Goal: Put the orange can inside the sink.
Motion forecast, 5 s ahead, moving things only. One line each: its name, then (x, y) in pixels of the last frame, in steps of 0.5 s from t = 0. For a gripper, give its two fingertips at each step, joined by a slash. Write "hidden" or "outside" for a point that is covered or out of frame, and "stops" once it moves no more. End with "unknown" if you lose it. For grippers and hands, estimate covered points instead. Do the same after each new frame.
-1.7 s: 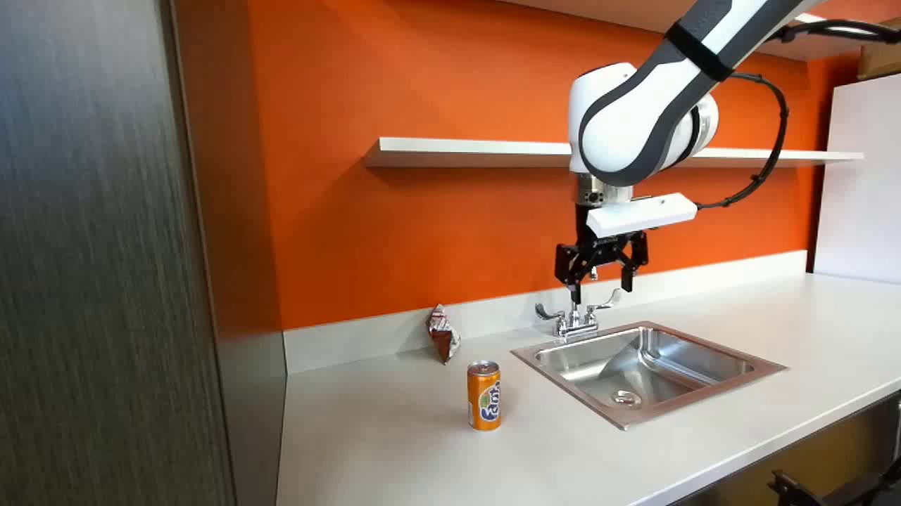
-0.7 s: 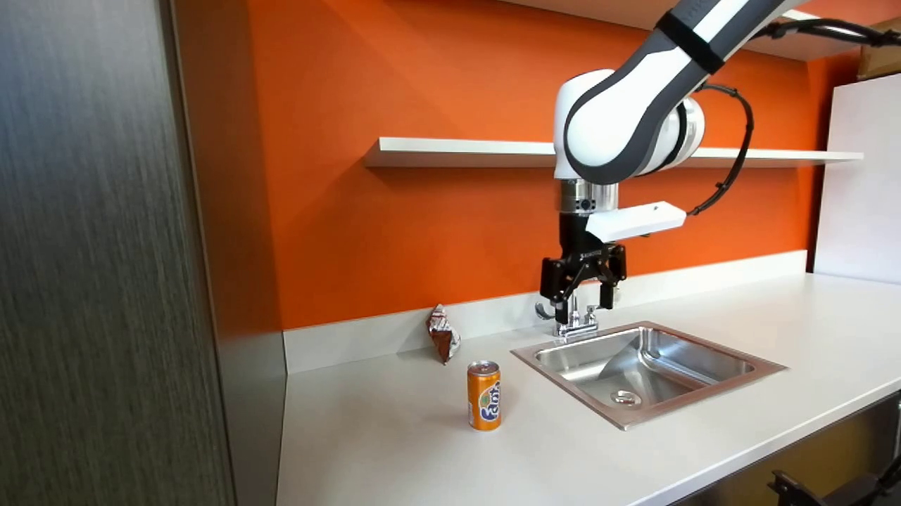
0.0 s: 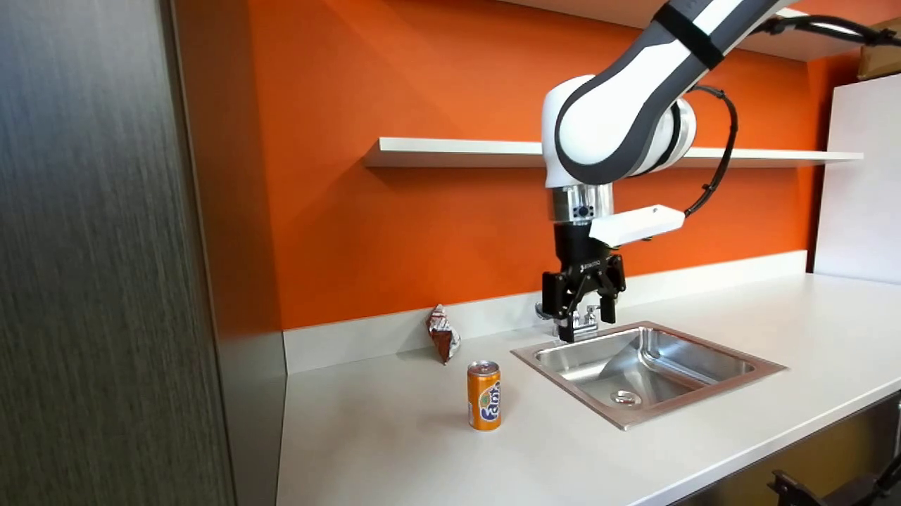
gripper: (605, 321)/(569, 339) (594, 342)/(561, 364) (567, 353)/(534, 374) (543, 365)/(509, 385) (524, 371)/(490, 390) (515, 373)/(482, 392) (508, 374)/(475, 392) (503, 375)/(470, 393) (500, 376)/(467, 394) (496, 382)/(473, 394) (495, 381)/(473, 393)

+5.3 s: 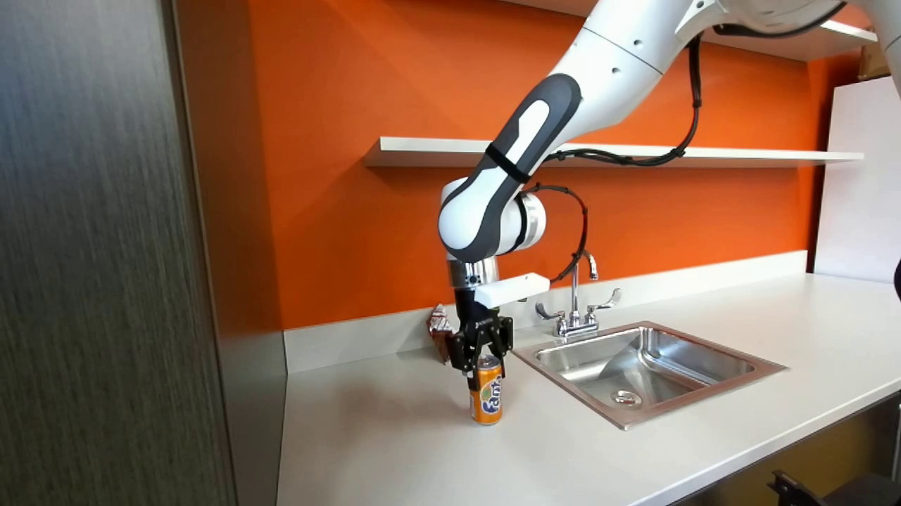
orange Fanta can: (486, 391) (499, 372) (513, 353) (537, 339) (580, 337) (607, 341) (620, 349) (619, 361) (614, 372) (610, 380) (607, 389)
gripper: (498, 376)/(476, 388) (494, 352)/(472, 362) (509, 337)/(486, 347) (551, 328)/(527, 335) (595, 326)/(569, 332) (626, 332)/(598, 336) (639, 340)/(611, 343) (635, 357)/(607, 359) (627, 365)/(599, 366) (625, 374)/(597, 375) (623, 384)/(596, 384)

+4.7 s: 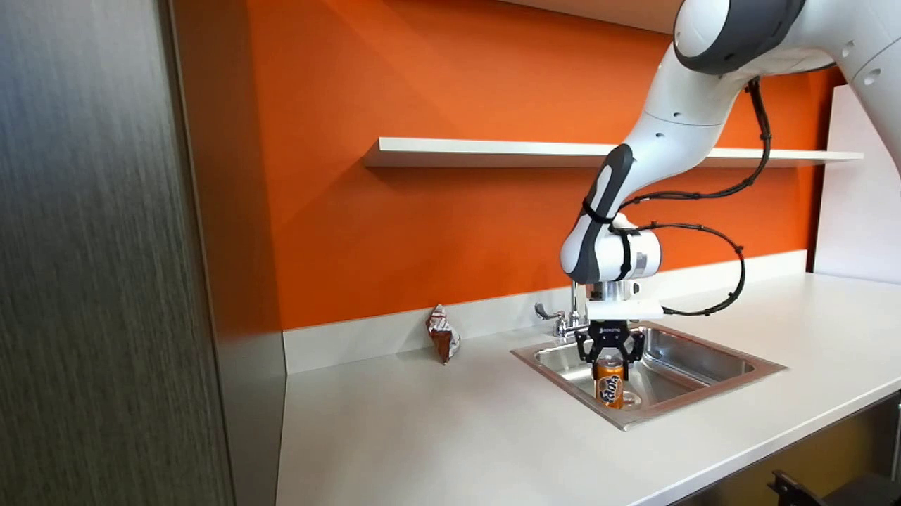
gripper: (624, 379)/(596, 379) (622, 387)/(595, 387) (624, 391)/(597, 391) (625, 394)/(598, 394) (627, 393)/(595, 393) (631, 391)/(591, 391) (630, 388)/(590, 388) (629, 380)/(588, 380) (633, 369)/(593, 370) (637, 359)/(597, 363) (642, 351)/(601, 358)

